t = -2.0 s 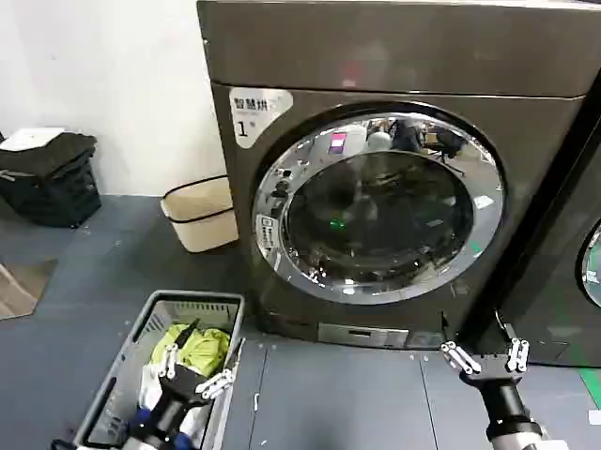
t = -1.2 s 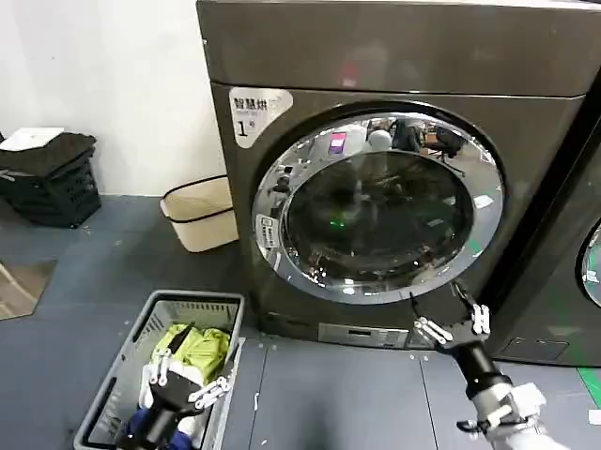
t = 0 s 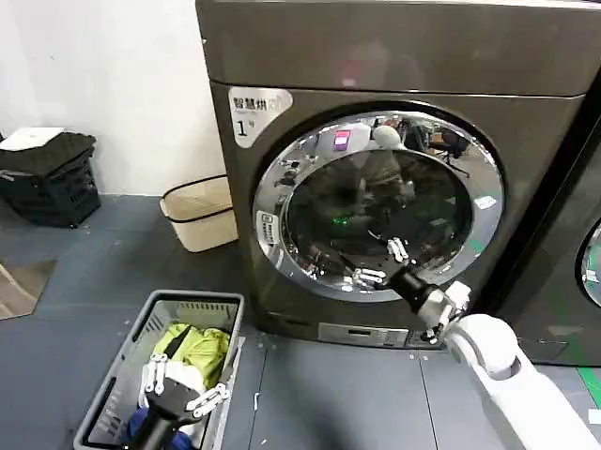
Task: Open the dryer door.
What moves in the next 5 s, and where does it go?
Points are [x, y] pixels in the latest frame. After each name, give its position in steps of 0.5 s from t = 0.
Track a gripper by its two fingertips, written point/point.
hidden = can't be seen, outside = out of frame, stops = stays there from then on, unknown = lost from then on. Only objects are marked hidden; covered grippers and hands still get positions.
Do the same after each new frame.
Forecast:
round glass dryer door with chrome rim: [378, 205] [378, 205] [378, 205] [378, 205] [378, 205] [377, 209] [377, 223] [382, 242] [389, 256] [397, 270] [429, 289]
robot's left gripper: [206, 312]/[248, 337] [206, 313]/[247, 338] [204, 312]/[246, 337] [203, 311]/[245, 335] [201, 310]/[243, 334] [194, 307]/[236, 331] [182, 301]/[225, 324] [177, 289]/[219, 313] [205, 273]/[240, 302] [270, 265]/[297, 301] [342, 273]/[366, 315]
robot's right gripper: [338, 242]/[365, 220] [314, 237]/[340, 214] [288, 234]/[314, 210] [266, 228]/[292, 204] [249, 233]/[273, 207] [246, 254]/[266, 222] [270, 306]/[277, 261] [317, 375]/[310, 317] [390, 395]/[383, 331] [488, 360]/[511, 307] outside

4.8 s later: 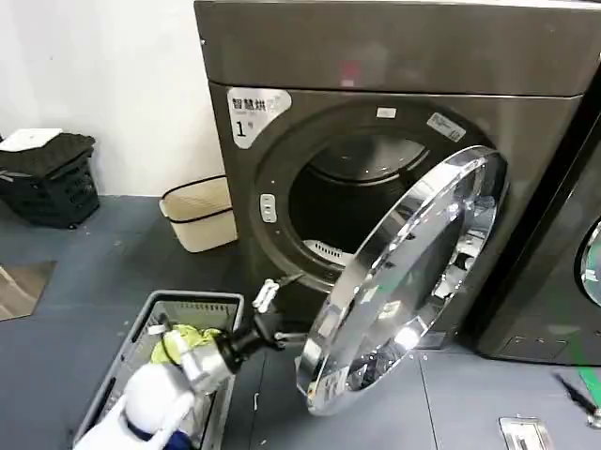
round glass dryer door with chrome rim: [402, 278] [471, 304] [527, 319] [562, 316] [583, 305] [589, 295] [592, 291] stops
robot's left gripper: [314, 267]/[339, 306] [384, 285]/[406, 331] [450, 297]/[471, 349] [530, 296]/[552, 352] [596, 285]/outside outside [452, 283]/[482, 331] [272, 226]/[304, 244] [197, 242]/[229, 252] [170, 310]/[202, 317] [151, 369]/[185, 367]
robot's right gripper: [591, 377]/outside outside outside outside stops

